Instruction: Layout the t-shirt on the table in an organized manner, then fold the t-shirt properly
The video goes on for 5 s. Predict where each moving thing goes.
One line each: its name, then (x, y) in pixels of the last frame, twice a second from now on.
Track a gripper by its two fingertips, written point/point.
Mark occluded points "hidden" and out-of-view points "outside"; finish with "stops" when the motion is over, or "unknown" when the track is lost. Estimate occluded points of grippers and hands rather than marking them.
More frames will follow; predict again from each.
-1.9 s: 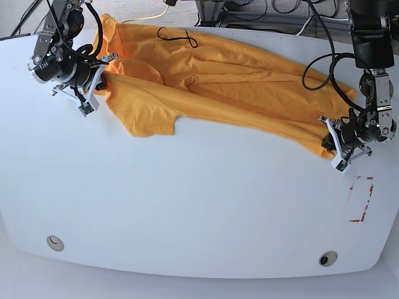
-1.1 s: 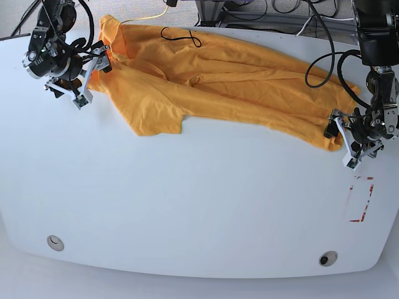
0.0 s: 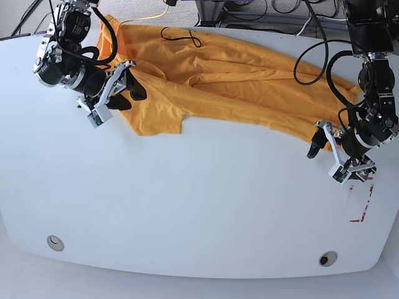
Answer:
orange t-shirt: (211, 81) (211, 81) (210, 83) (200, 102) (193, 106) stops
robot's left gripper: (334, 179)/(309, 160) (333, 172)/(309, 153) (332, 170)/(308, 152) (332, 170)/(308, 151) (332, 169)/(308, 151) (331, 154)/(308, 138) (329, 152)/(307, 141) (322, 147)/(307, 140) (316, 145)/(310, 142) (321, 155)/(307, 148) (321, 154)/(308, 146)
robot's right gripper: (143, 99)/(131, 106) (150, 80)/(147, 82) (143, 81)/(140, 83) (135, 109)/(132, 111) (124, 119)/(121, 121) stops

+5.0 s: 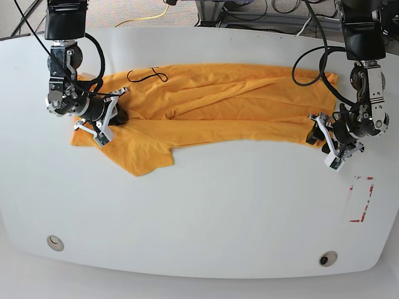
robot's left gripper: (321, 154)/(308, 146) (321, 148)/(309, 141) (313, 146)/(308, 143) (311, 154)/(311, 154) (323, 152)/(321, 151) (332, 162)/(317, 154) (320, 159)/(306, 152) (318, 158)/(309, 153) (315, 155)/(312, 153) (313, 157)/(312, 156) (316, 157)/(315, 157)

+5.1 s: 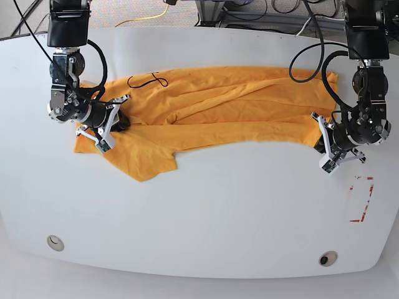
robot's left gripper: (316, 152)/(316, 152) (323, 129)/(322, 128) (332, 124)/(328, 120) (357, 141)/(336, 125) (343, 159)/(322, 141) (316, 143)/(296, 125) (299, 122)/(298, 121) stops
robot's right gripper: (127, 126)/(124, 127) (127, 126)/(124, 127) (127, 126)/(124, 127) (127, 126)/(124, 127) (127, 127)/(124, 128) (126, 127)/(123, 129) (128, 127)/(119, 133) (122, 155)/(95, 169) (141, 172)/(116, 179) (148, 171)/(126, 175) (145, 172)/(130, 174)

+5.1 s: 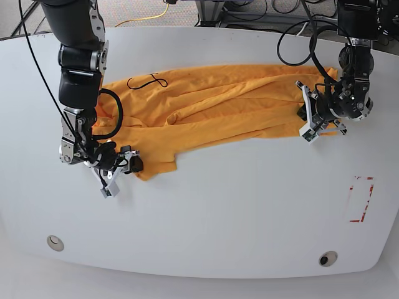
robot's right gripper: (141, 170)/(133, 172) (143, 168)/(140, 169) (132, 158)/(128, 160) (129, 130)/(125, 132) (133, 108)/(125, 113) (145, 89)/(119, 106) (155, 107)/(126, 128) (166, 102)/(138, 124) (156, 100)/(143, 111) (150, 105)/(147, 107) (150, 111)/(149, 111)

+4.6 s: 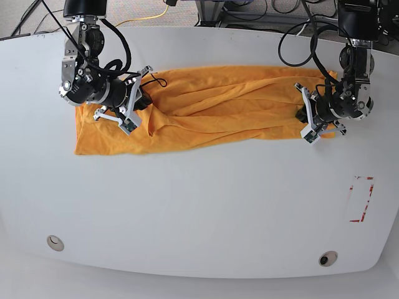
robot's right gripper: (150, 105)/(147, 107) (152, 110)/(150, 113) (161, 125)/(139, 141) (162, 126)/(145, 136) (156, 126)/(143, 133) (155, 127)/(145, 133) (159, 129)/(141, 139) (158, 136)/(140, 145) (156, 134)/(138, 143) (151, 132)/(145, 135) (147, 136)/(147, 136)

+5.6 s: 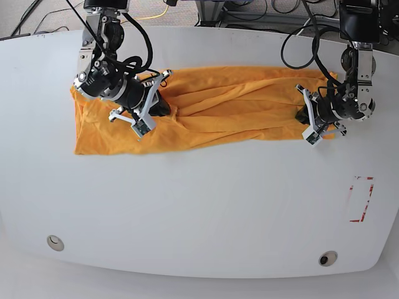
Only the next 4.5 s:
robot's left gripper: (298, 122)/(297, 121) (298, 122)/(297, 121) (299, 124)/(298, 123) (299, 128)/(298, 127) (300, 144)/(299, 143) (321, 156)/(308, 147) (343, 147)/(322, 136) (351, 117)/(332, 111) (339, 122)/(319, 115) (328, 125)/(312, 120)
robot's right gripper: (167, 115)/(166, 115) (179, 88)/(170, 94) (182, 86)/(158, 105) (154, 119)/(128, 138) (141, 118)/(138, 120) (145, 116)/(143, 117) (148, 116)/(146, 117) stops

